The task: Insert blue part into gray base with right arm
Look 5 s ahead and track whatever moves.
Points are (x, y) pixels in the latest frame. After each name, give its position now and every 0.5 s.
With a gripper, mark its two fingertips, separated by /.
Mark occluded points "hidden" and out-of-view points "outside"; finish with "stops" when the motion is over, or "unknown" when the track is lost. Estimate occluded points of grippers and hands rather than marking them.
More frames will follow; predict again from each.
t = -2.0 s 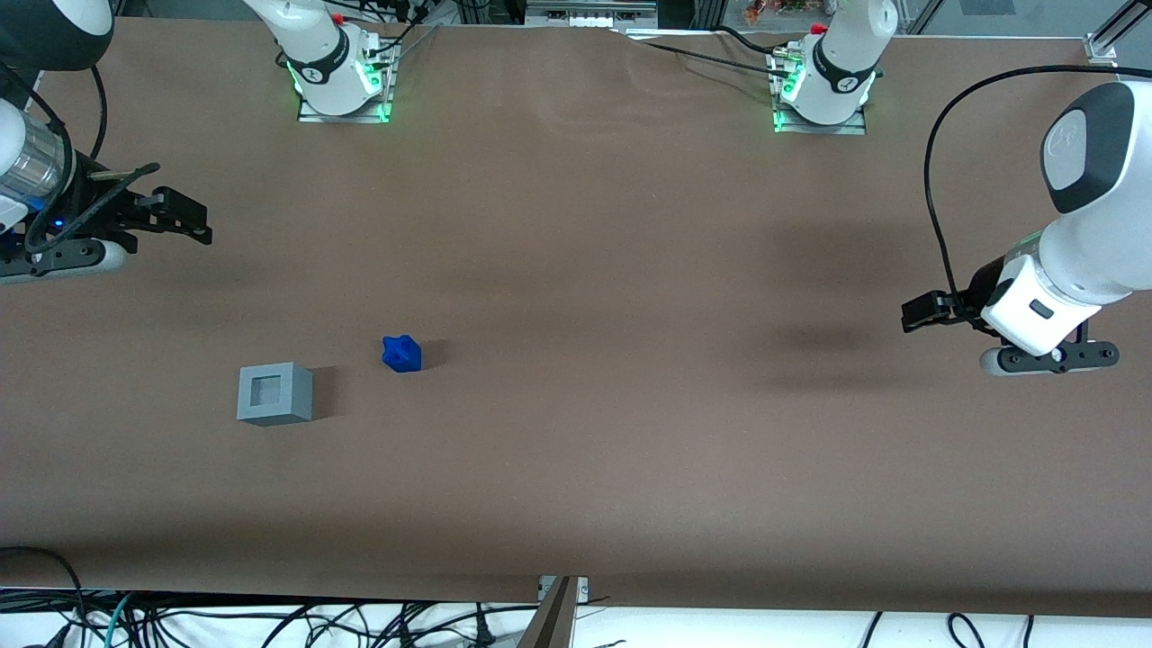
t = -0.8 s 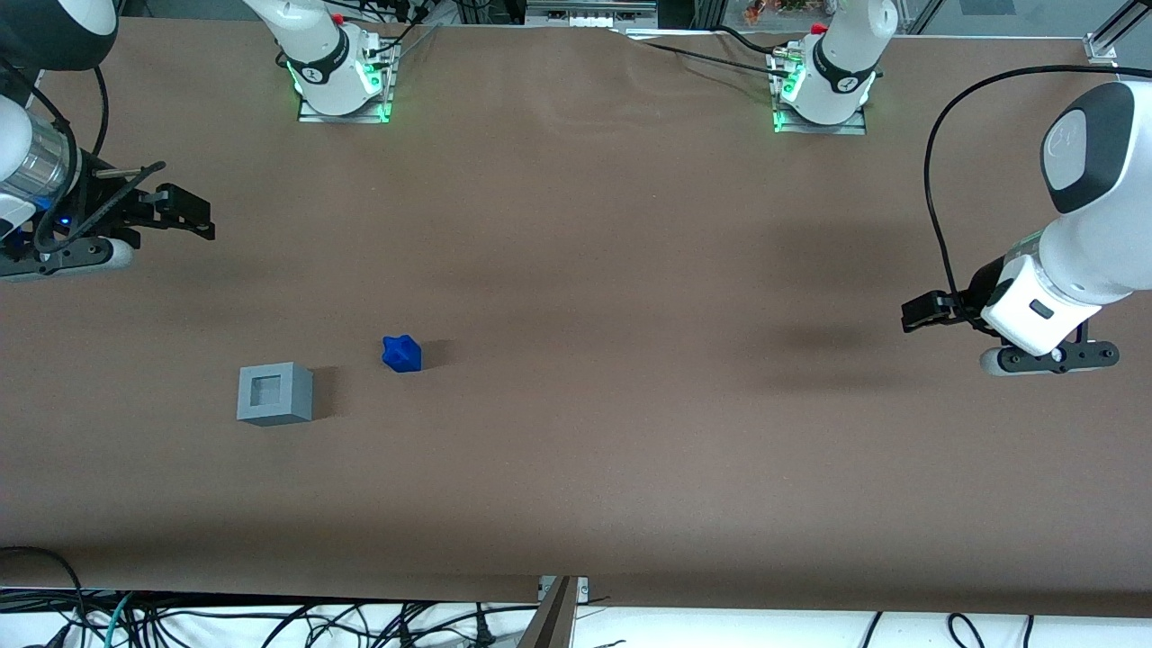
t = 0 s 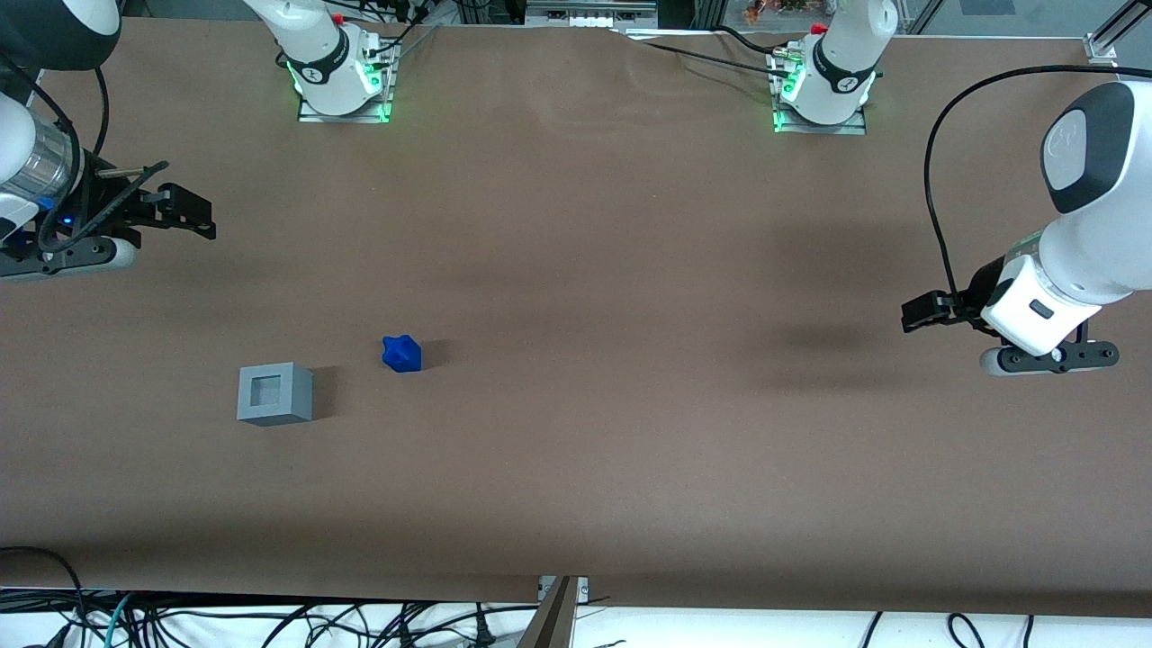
blue part: (401, 353) (401, 353) (401, 353) (401, 353) (401, 353) (401, 353) (378, 360) (303, 368) (256, 376) stops
gripper: (142, 242)/(209, 232) (149, 242)/(216, 232) (246, 285)/(307, 281) (335, 341)/(387, 340) (378, 357)/(425, 356) (384, 353)/(424, 353) (377, 360)/(403, 361) (285, 370)/(314, 364) (237, 379)/(266, 371) (234, 387)/(262, 380) (239, 388)/(266, 382)

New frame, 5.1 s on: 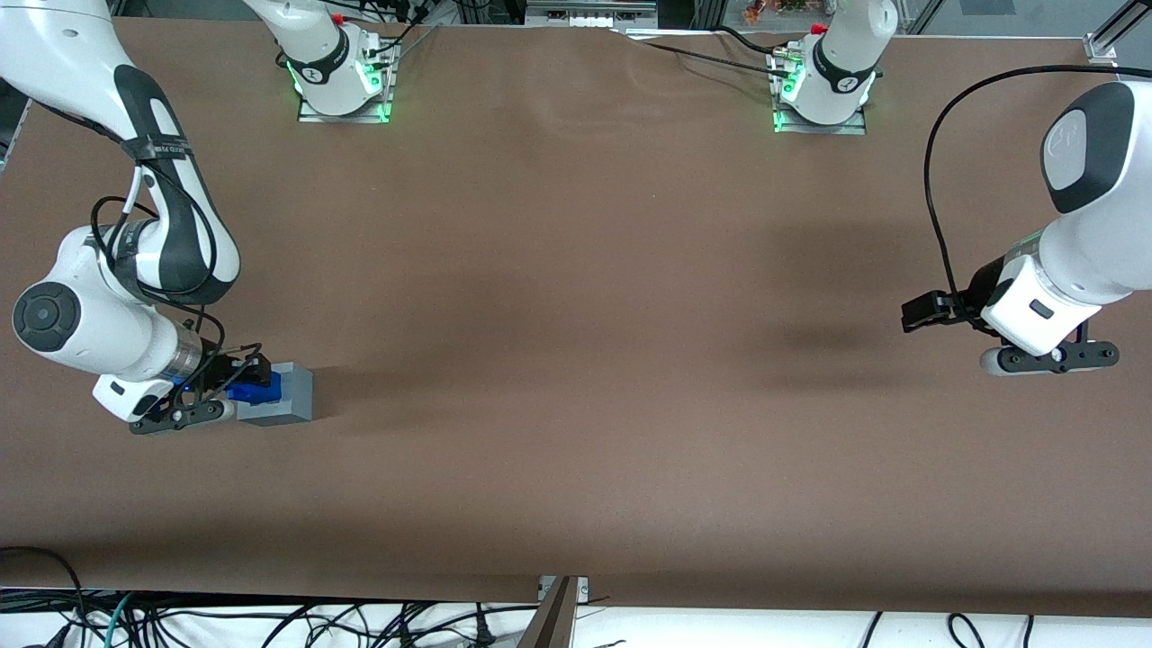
gripper: (239, 388)/(267, 382) (235, 390)/(263, 385) (237, 389)/(264, 386) (231, 388)/(272, 385) (214, 384)/(266, 379) (130, 284)/(199, 277) (104, 241)/(177, 233) (109, 233)/(182, 225) (109, 232)/(181, 225) (113, 240)/(186, 231) (125, 264)/(196, 256)

